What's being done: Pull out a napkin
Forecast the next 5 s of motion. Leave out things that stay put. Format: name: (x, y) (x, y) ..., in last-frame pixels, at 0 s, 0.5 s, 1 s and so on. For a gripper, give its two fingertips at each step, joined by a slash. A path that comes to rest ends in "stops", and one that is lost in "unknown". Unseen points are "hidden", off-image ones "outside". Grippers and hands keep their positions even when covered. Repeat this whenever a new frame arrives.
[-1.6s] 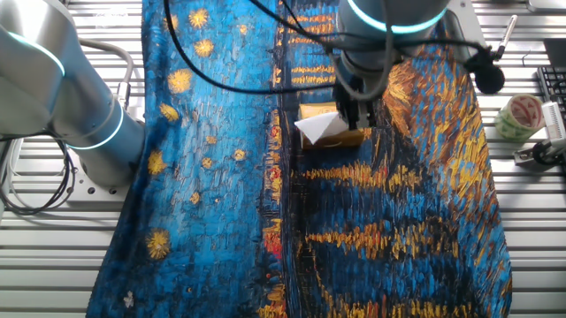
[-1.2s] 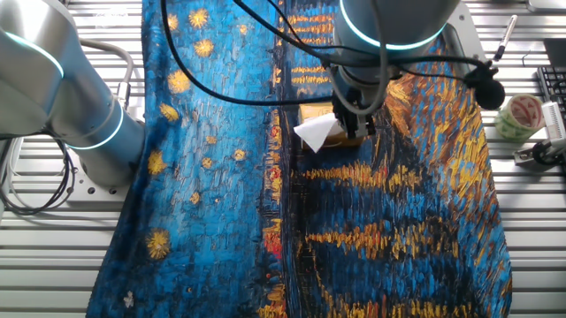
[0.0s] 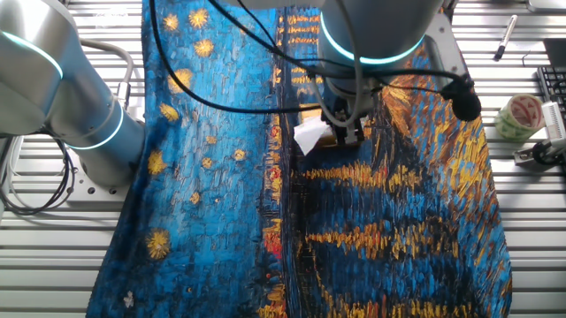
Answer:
white paper napkin: (325, 132) (327, 134) (328, 137) (329, 138) (329, 138) (330, 138) stops
gripper: (336, 129)/(336, 129) (339, 135)/(339, 135) (341, 140)/(341, 140) (342, 141)/(342, 141) (343, 144)/(343, 144) stops

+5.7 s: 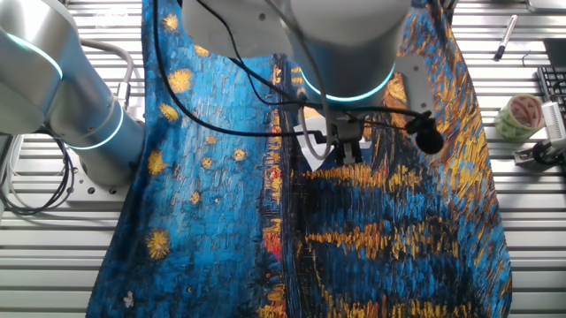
white paper napkin: (331, 141) (330, 141) (330, 140) (329, 140) (329, 140) (329, 141) (329, 144) (328, 151) (327, 173) stops
gripper: (344, 147)/(344, 147) (345, 148)/(345, 148) (343, 148)/(343, 148) (344, 148)/(344, 148) (344, 148)/(344, 148) (343, 149)/(343, 149) (342, 154)/(342, 154) (340, 162)/(340, 162) (337, 167)/(337, 167) stops

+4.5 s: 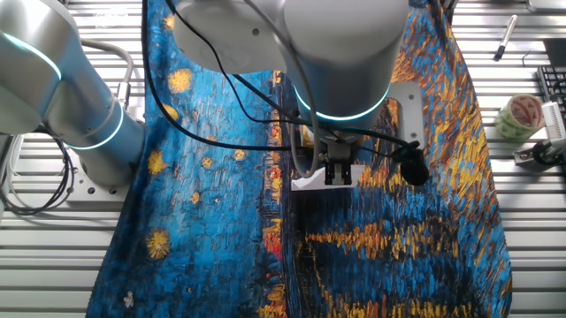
gripper: (337, 168)/(337, 168) (337, 168)/(337, 168) (337, 168)/(337, 168) (337, 168)/(337, 168) (337, 163)/(337, 173) (337, 163)/(337, 173) (337, 161)/(337, 174) (337, 153)/(338, 182) (337, 152)/(338, 183) (337, 152)/(338, 183) (336, 146)/(338, 187)

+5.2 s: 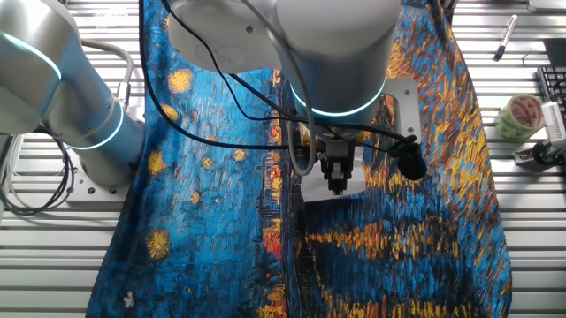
white paper napkin: (333, 175) (333, 177) (333, 184) (333, 190) (333, 184) stops
gripper: (336, 146)/(338, 187) (337, 152)/(338, 183) (337, 157)/(337, 179) (337, 168)/(337, 168) (337, 163)/(337, 172) (336, 152)/(337, 183) (337, 156)/(337, 179) (337, 162)/(337, 173) (337, 162)/(337, 173) (338, 159)/(338, 169) (338, 157)/(338, 167)

